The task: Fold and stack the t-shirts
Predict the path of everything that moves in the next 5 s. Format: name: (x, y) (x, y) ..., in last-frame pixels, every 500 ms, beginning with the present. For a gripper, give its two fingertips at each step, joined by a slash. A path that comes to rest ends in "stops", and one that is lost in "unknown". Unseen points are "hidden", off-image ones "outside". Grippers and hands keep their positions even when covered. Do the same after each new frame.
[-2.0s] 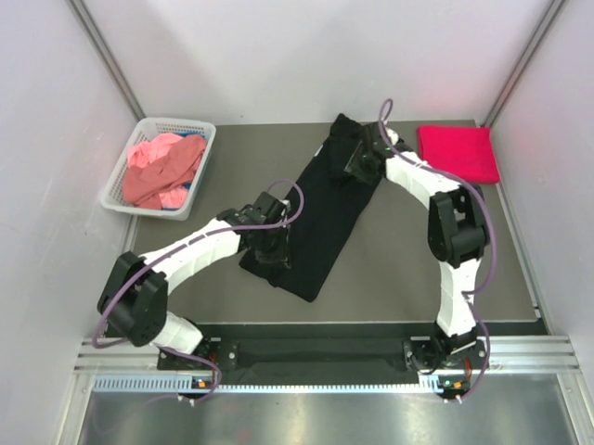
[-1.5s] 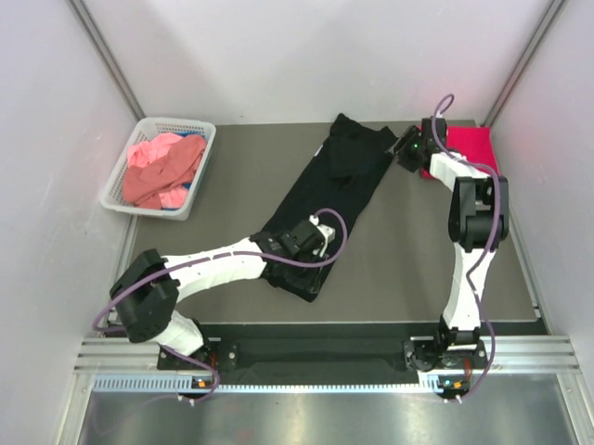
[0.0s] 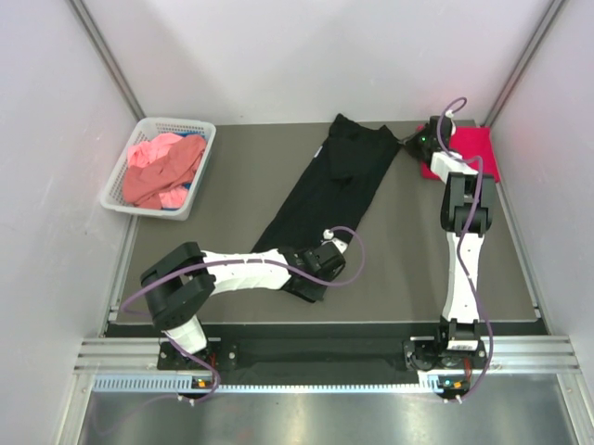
black t-shirt: (324, 210) (335, 213) (344, 215) (345, 215) (345, 215) (345, 215) (345, 215) (344, 216) (345, 216) (348, 219) (350, 220)
robot's left gripper: (318, 295)/(318, 295) (336, 306)/(336, 306) (363, 298)/(370, 302) (347, 267)/(357, 271) (272, 264)/(283, 263) (274, 278)/(285, 277) (281, 284)/(282, 284) (278, 287)/(284, 286) (278, 289)/(284, 288) (277, 288)/(285, 286) (291, 296)/(295, 296)
robot's right gripper: (401, 143)/(401, 143) (402, 138)/(402, 138) (402, 132)/(404, 134) (405, 127)/(416, 135) (363, 208)/(379, 214) (367, 269)/(381, 274) (351, 293)/(365, 298) (354, 301)/(365, 305) (359, 304)/(361, 305) (374, 308)/(375, 308) (377, 310)/(377, 310)

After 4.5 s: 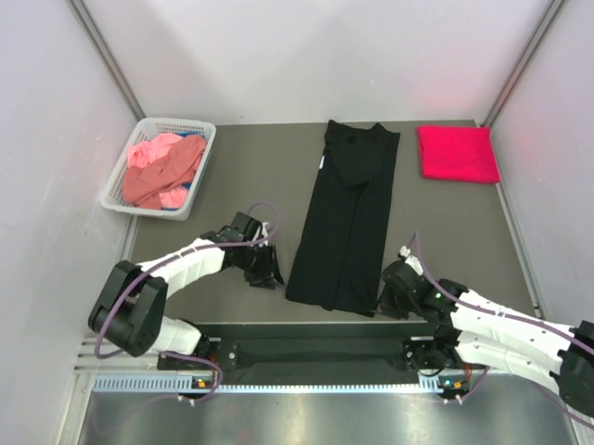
black t-shirt: (348, 219) (350, 220) (350, 221) (352, 209) (353, 194) (355, 185) (355, 180) (355, 179) (355, 179) (355, 179) (353, 188)
robot's left gripper: (276, 288)/(285, 286) (290, 296)/(296, 295) (295, 295)/(295, 295) (306, 273)/(306, 273) (318, 213)/(318, 213) (321, 180)/(321, 180) (326, 166)/(326, 166) (318, 164)/(319, 163) (302, 179)/(307, 175) (304, 218)/(311, 214) (308, 223)/(308, 223)
robot's right gripper: (374, 308)/(374, 308) (377, 310)/(377, 310) (379, 308)/(380, 308) (379, 280)/(380, 280) (384, 218)/(385, 218) (390, 191)/(390, 191) (391, 183)/(391, 183) (394, 174)/(403, 177) (389, 177)/(400, 181) (380, 222)/(391, 225) (381, 239)/(384, 240)

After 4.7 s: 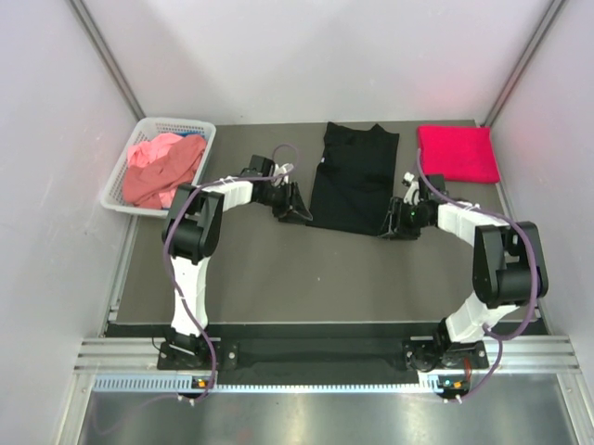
black t-shirt: (355, 179) (351, 195) (348, 209) stops
robot's left gripper: (305, 222)/(312, 219) (306, 228)/(306, 228) (295, 266)/(298, 265) (311, 209)/(315, 207) (314, 203)/(317, 201) (301, 194)/(305, 192) (295, 229)/(300, 227) (306, 262)/(311, 261) stops
robot's right gripper: (379, 235)/(390, 237) (384, 240)/(385, 240) (388, 272)/(393, 274) (384, 216)/(387, 217) (380, 204)/(383, 205) (383, 199)/(392, 202) (400, 224)/(406, 226) (387, 272)/(390, 273) (388, 264)/(399, 268) (386, 267)/(396, 271) (385, 266)/(392, 269)

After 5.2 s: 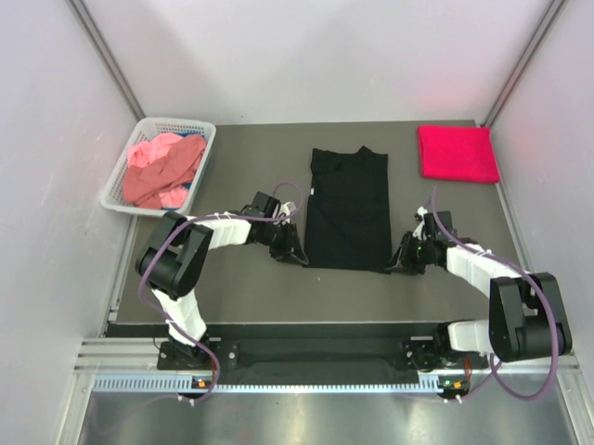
robot's left gripper: (304, 264)/(307, 263) (307, 274)/(307, 274) (290, 210)/(297, 207) (302, 170)/(306, 167) (310, 161)/(313, 159) (311, 156)/(312, 155) (285, 165)/(290, 161) (306, 251)/(314, 248) (298, 273)/(308, 270) (300, 275)/(308, 273) (306, 275)/(310, 273)
robot's right gripper: (387, 267)/(390, 269) (393, 274)/(394, 275) (397, 268)/(405, 272) (333, 232)/(338, 233) (316, 232)/(317, 232) (315, 247)/(315, 247) (319, 238)/(325, 239) (381, 258)/(392, 262) (390, 277)/(403, 282) (387, 277)/(397, 282) (387, 275)/(396, 279)

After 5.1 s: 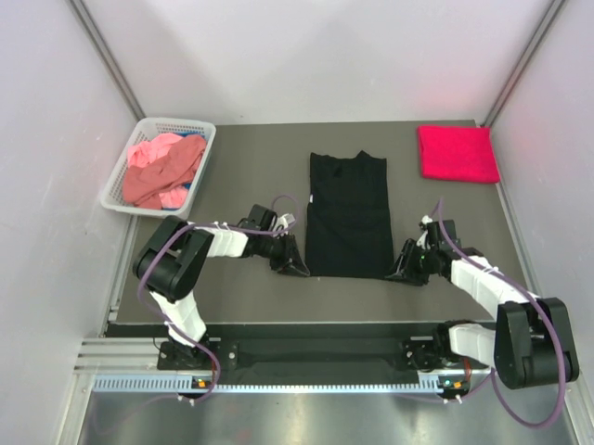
black t-shirt: (349, 217) (349, 217) (347, 218) (348, 208) (346, 200) (344, 191) (343, 184) stops
robot's left gripper: (307, 275)/(309, 274) (305, 273)/(305, 273) (300, 269)/(300, 269) (303, 240)/(303, 240) (302, 194)/(302, 194) (306, 158)/(306, 158) (314, 147)/(314, 147) (318, 141)/(318, 141) (314, 147)/(320, 139) (298, 133)/(308, 130) (332, 164)/(340, 161)
robot's right gripper: (389, 275)/(396, 278) (396, 274)/(396, 274) (396, 274)/(396, 275) (403, 244)/(403, 244) (397, 206)/(398, 207) (392, 174)/(392, 174) (391, 168)/(392, 168) (391, 169)/(391, 169) (404, 162)/(411, 167) (384, 157)/(385, 157) (349, 195)/(349, 195)

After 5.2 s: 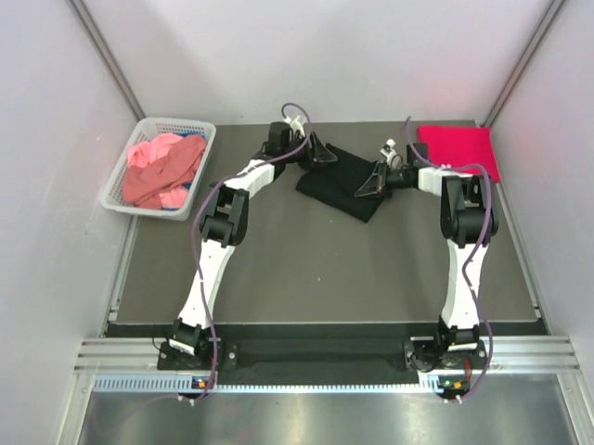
robot's left gripper: (327, 163)/(335, 158) (323, 155)/(332, 151) (312, 168)/(321, 164) (328, 153)/(335, 151) (330, 188)/(336, 185) (326, 147)/(332, 144) (336, 145)/(342, 140) (301, 133)/(311, 129) (298, 183)/(307, 180) (299, 189)/(307, 185) (304, 189)/(304, 189)
robot's right gripper: (354, 195)/(354, 195) (345, 199)/(345, 199) (346, 212)/(346, 212) (347, 217)/(347, 217) (350, 217)/(351, 217) (370, 162)/(370, 162) (391, 176)/(391, 177) (386, 170)/(396, 178) (363, 220)/(373, 224) (354, 226)/(364, 230) (360, 226)/(361, 227)

